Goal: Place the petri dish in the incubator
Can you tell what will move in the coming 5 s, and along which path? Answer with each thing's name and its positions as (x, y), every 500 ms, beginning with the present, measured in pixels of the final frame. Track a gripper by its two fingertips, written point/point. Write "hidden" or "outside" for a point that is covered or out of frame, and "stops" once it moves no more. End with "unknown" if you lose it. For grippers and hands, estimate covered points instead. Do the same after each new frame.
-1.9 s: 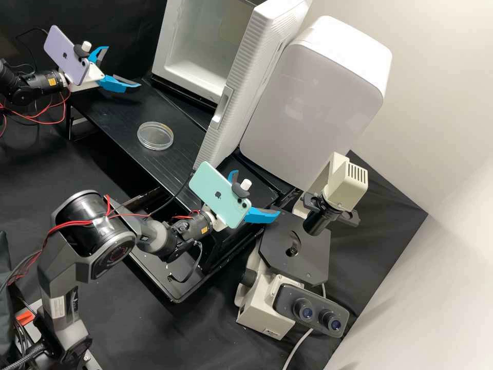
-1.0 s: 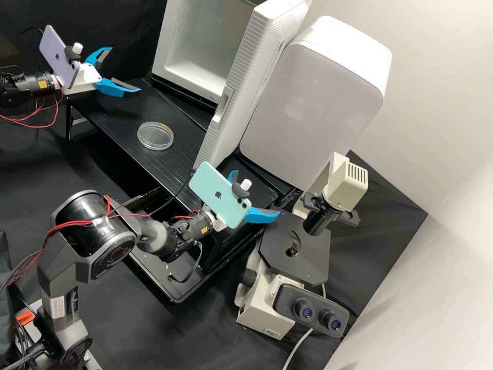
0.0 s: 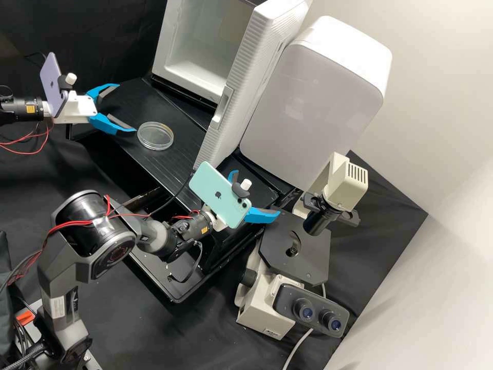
robot's left gripper: (130, 131)/(112, 89) (140, 146)/(125, 104) (153, 148)/(140, 108) (156, 157)/(147, 123) (156, 156)/(146, 124) (157, 145)/(152, 129) stops

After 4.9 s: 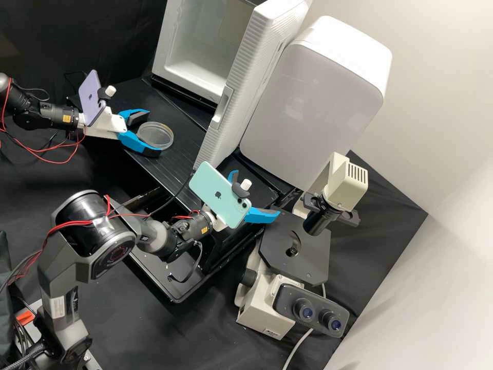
clear petri dish: (156, 136) (156, 134) (157, 133) (157, 132) (156, 105) (163, 86) (182, 76) (199, 72) (206, 79) (212, 81) (205, 74)
robot's left gripper: (157, 142)/(150, 126) (157, 141)/(150, 125) (157, 141)/(150, 125) (157, 140)/(150, 124) (157, 113)/(148, 98) (161, 94)/(152, 79) (182, 86)/(171, 69) (203, 81)/(188, 66) (210, 86)/(194, 73) (221, 90)/(204, 79) (218, 78)/(200, 68)

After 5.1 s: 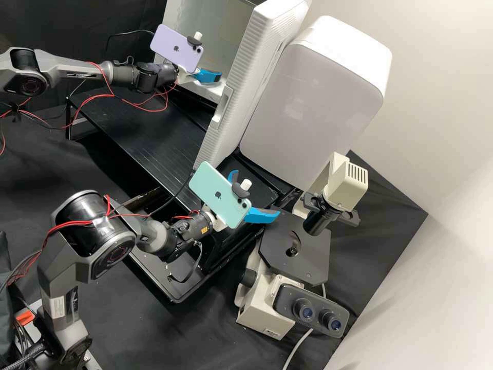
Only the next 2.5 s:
robot's left gripper: (214, 75)/(195, 65) (208, 74)/(189, 64) (209, 76)/(190, 66) (220, 86)/(177, 61) (220, 87)/(178, 60) (219, 94)/(179, 63)

